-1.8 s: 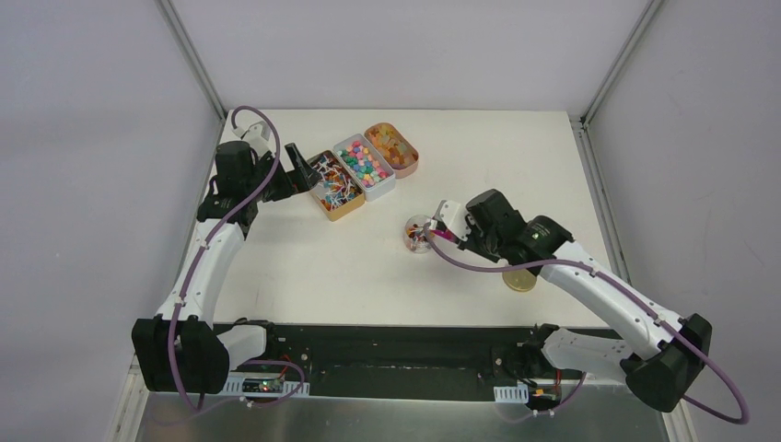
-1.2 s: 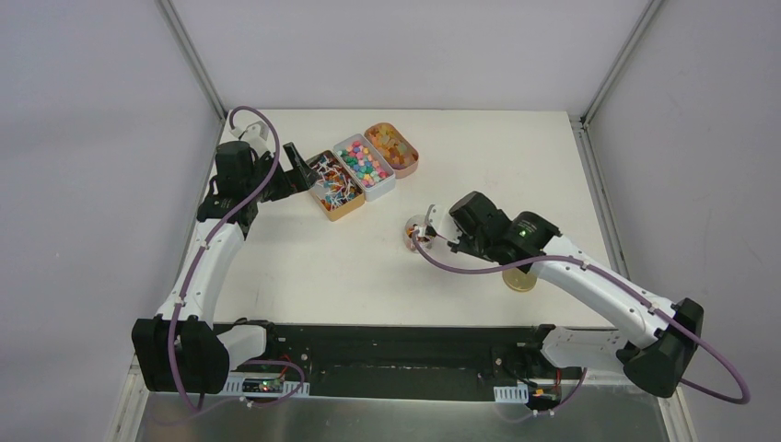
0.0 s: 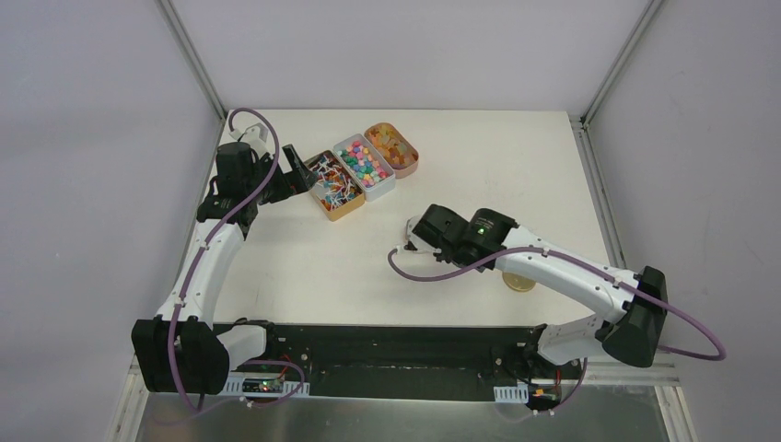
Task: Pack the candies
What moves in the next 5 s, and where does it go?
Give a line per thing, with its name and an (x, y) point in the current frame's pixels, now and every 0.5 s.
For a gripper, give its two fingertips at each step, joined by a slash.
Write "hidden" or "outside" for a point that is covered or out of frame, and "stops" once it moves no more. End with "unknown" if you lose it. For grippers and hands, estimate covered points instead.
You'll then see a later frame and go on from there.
magenta scoop: hidden hidden hidden (371, 199) (375, 200) (381, 196) (393, 178) (404, 163) stops
robot's left gripper: (285, 189)/(314, 178) (287, 188)/(314, 178) (314, 183)/(335, 179) (332, 181)/(346, 181) (339, 188)/(349, 186) (332, 191)/(348, 186) (312, 191)/(337, 185) stops
robot's right gripper: (478, 242)/(480, 234) (477, 238)/(479, 230) (444, 228)/(448, 220) (408, 221)/(412, 213) (391, 211)/(396, 204) (391, 207)/(397, 200) (419, 175)/(425, 170) (419, 151)/(425, 147) (416, 161)/(422, 156) stops

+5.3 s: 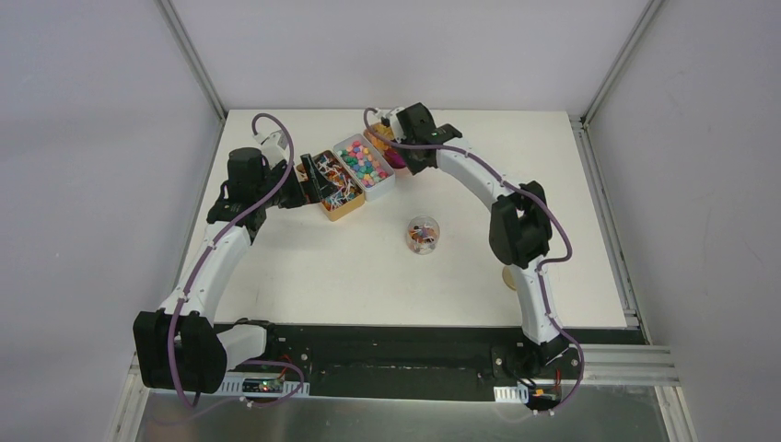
magenta scoop: (402, 160) (400, 159) (399, 158) (400, 160) (399, 158) (397, 157) (398, 156) (404, 153) (411, 147) (424, 172) (437, 199)
robot's right gripper: (414, 167)/(420, 163) (415, 174)/(420, 170) (415, 175)/(421, 171) (416, 173)/(422, 170) (415, 172)/(421, 169) (414, 175)/(419, 172) (415, 178)/(420, 175) (417, 170)/(423, 166) (428, 170)/(434, 166) (449, 182)/(455, 177) (470, 213)/(475, 206)

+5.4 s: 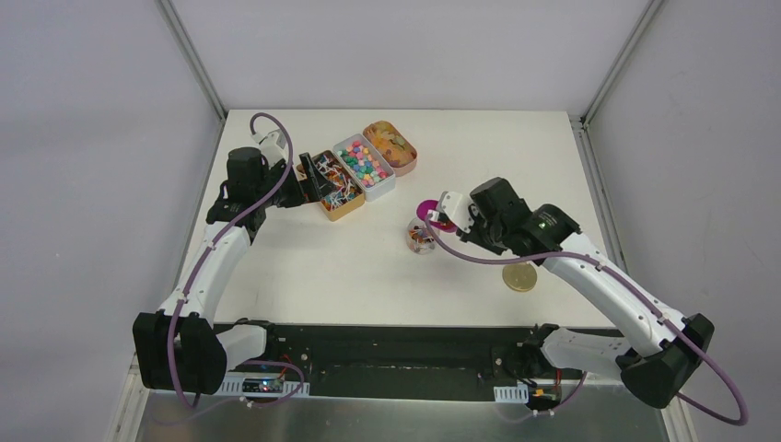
magenta scoop: (448, 222) (445, 240) hidden hidden hidden hidden (378, 199) stops
robot's left gripper: (307, 193)/(333, 186) (307, 193)/(333, 186) (307, 193)/(333, 186) (307, 192)/(333, 186) (305, 192)/(332, 185) (309, 192)/(334, 185) (333, 186)/(349, 180) (344, 187)/(354, 180) (354, 191)/(354, 190) stops
robot's right gripper: (486, 237)/(490, 230) (489, 244)/(491, 237) (491, 242)/(493, 234) (492, 237)/(493, 229) (491, 235)/(492, 227) (478, 226)/(480, 218) (425, 228)/(430, 220) (405, 225)/(410, 217) (406, 229)/(411, 222) (397, 221)/(407, 207) (397, 217)/(401, 210)

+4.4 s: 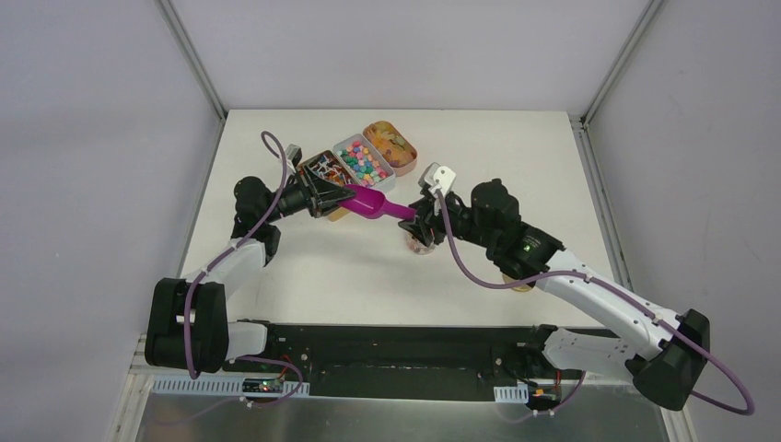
magenta scoop: (377, 205) (379, 202) (387, 188) (404, 163) (410, 154) (406, 157) (402, 156) hidden hidden hidden hidden
robot's left gripper: (354, 191)/(354, 189) (354, 194)/(354, 192) (332, 192)/(342, 175) (305, 199)/(329, 190) stops
robot's right gripper: (399, 222)/(408, 208) (397, 217)/(401, 211) (411, 192)/(416, 186) (422, 146)/(428, 141) (417, 153)/(422, 148) (414, 154)/(419, 149) (411, 153)/(416, 149) (405, 157)/(410, 152) stops

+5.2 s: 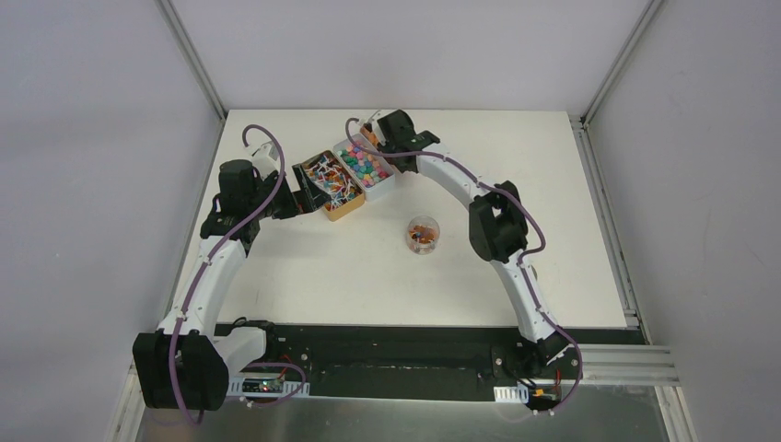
magenta scoop: hidden hidden (397, 151) (399, 148) (405, 148) (421, 158) (439, 182) (452, 210) (452, 233) (448, 241) hidden
robot's right gripper: (405, 162)/(410, 158) (406, 166)/(411, 162) (407, 166)/(412, 163) (410, 166)/(415, 163) (415, 167)/(420, 163) (438, 179)/(444, 175) (465, 203)/(471, 197) (483, 229)/(488, 222) (485, 244)/(487, 236) (489, 245)/(492, 237) (487, 239)/(489, 231)

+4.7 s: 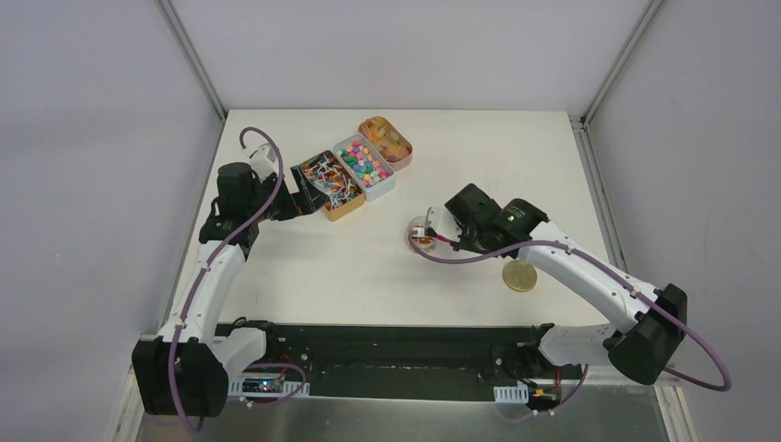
magenta scoop: (447, 241) hidden hidden hidden hidden (533, 200) stops
robot's right gripper: (489, 242)/(491, 234) (487, 238)/(488, 230) (488, 235)/(489, 227) (499, 212)/(503, 205) (528, 198)/(535, 195) (536, 217)/(543, 216) (531, 220)/(546, 219) (523, 207)/(552, 208) (526, 200)/(561, 213) (522, 243)/(546, 265) (522, 253)/(541, 278)

